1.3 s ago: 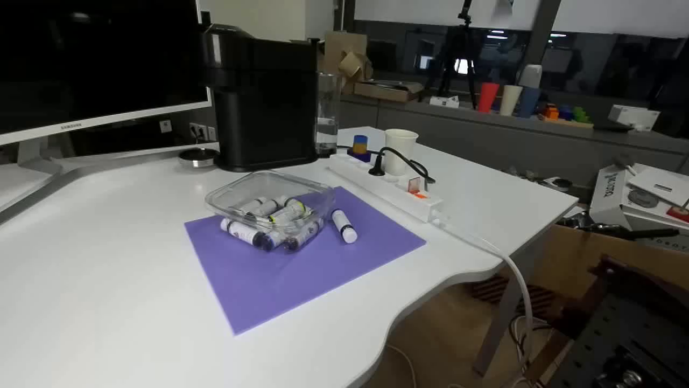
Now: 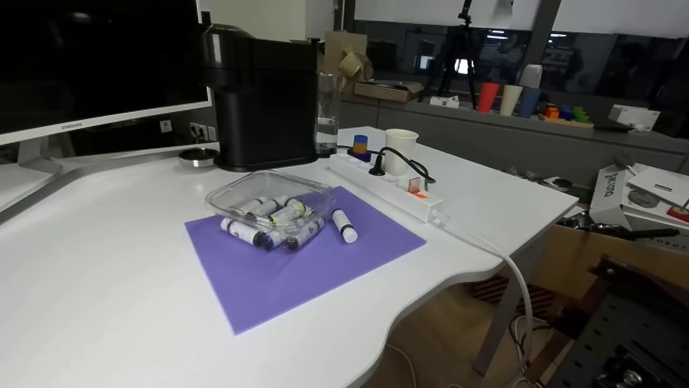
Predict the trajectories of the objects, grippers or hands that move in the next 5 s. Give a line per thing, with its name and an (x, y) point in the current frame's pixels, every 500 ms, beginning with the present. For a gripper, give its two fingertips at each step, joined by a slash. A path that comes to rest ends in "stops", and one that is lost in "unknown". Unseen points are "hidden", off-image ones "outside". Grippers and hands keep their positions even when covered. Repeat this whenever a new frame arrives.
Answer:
gripper: outside outside outside outside (452, 23)/(412, 22) (451, 80)/(420, 83) (453, 128)/(425, 134) (441, 160)/(426, 165) (430, 175)/(428, 175) (431, 177)/(431, 177) (431, 188)/(431, 188)

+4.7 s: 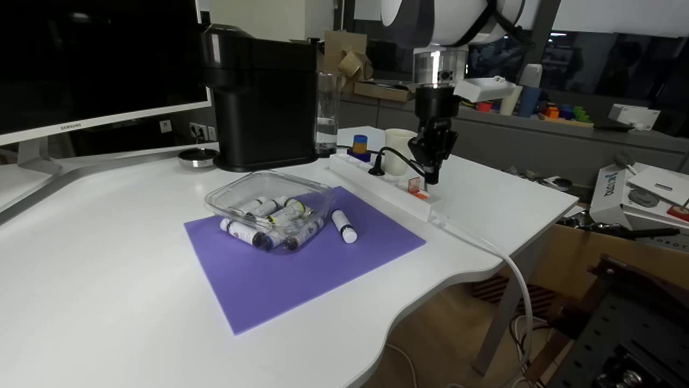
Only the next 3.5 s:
gripper: (431, 182)/(431, 182) (429, 190)/(429, 191) (421, 193)/(421, 193) (420, 195)/(420, 195) (423, 194)/(423, 194) (417, 190)/(417, 190) (416, 165)/(406, 173) (425, 140)/(403, 153)

